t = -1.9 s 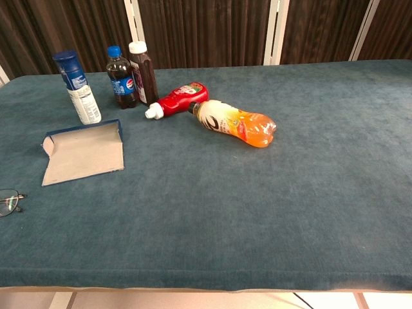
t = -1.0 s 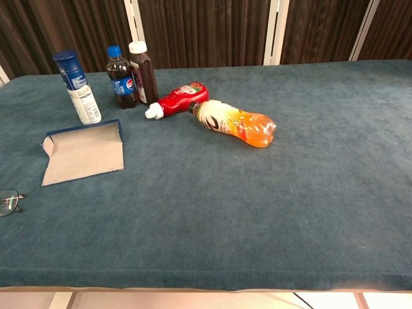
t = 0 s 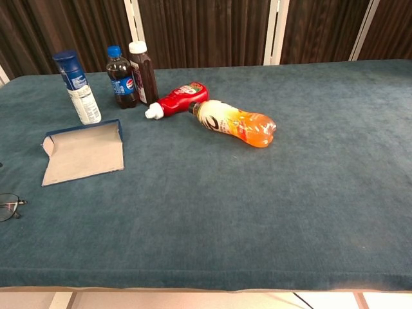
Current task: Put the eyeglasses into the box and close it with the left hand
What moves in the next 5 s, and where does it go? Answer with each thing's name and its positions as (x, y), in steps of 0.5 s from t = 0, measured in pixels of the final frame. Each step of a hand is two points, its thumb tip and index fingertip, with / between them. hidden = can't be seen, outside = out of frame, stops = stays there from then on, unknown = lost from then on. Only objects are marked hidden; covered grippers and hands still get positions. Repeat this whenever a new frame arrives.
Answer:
wire-framed eyeglasses: (1, 207) (9, 182) (45, 156) (83, 144) (88, 139) (80, 140) (79, 138) (81, 139) stops
left robot hand: outside outside (43, 153)/(48, 150) (79, 142)/(83, 139) (85, 137)/(88, 135) (79, 136)/(80, 133) (78, 135)/(81, 132) (87, 141)/(92, 132) (88, 166)/(93, 155) (88, 177)/(92, 166) (88, 178)/(90, 167)

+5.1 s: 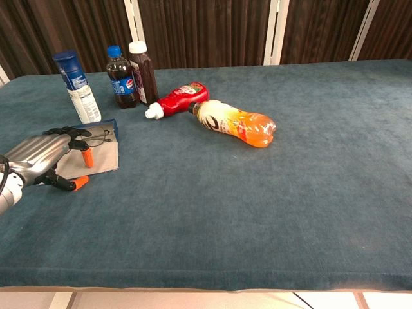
wire-framed eyeglasses: (82, 140) (80, 138) (74, 134) (71, 132) (71, 133) (70, 152) hidden hidden hidden hidden hidden
blue glasses box with beige lining: (79, 152) (77, 151) (70, 145) (68, 135) (68, 136) (67, 149) stops
left robot hand: (88, 178)/(90, 167) (87, 176)/(89, 165) (78, 169)/(82, 153) (65, 153)/(71, 145) (64, 149)/(67, 145) (56, 149)/(60, 144) (52, 131)/(59, 133) (59, 129)/(65, 131) (65, 131)/(70, 135) (71, 136)/(82, 113) (75, 131)/(87, 98)

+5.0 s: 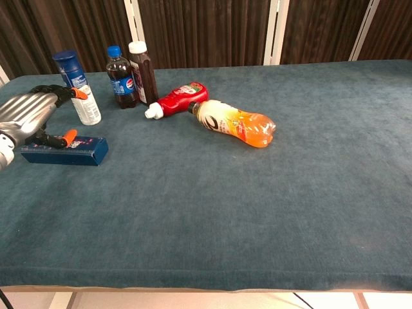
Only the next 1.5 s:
left robot hand: (75, 131)/(87, 98) (63, 156)/(85, 119) (63, 158)/(82, 133) (65, 154)/(84, 130)

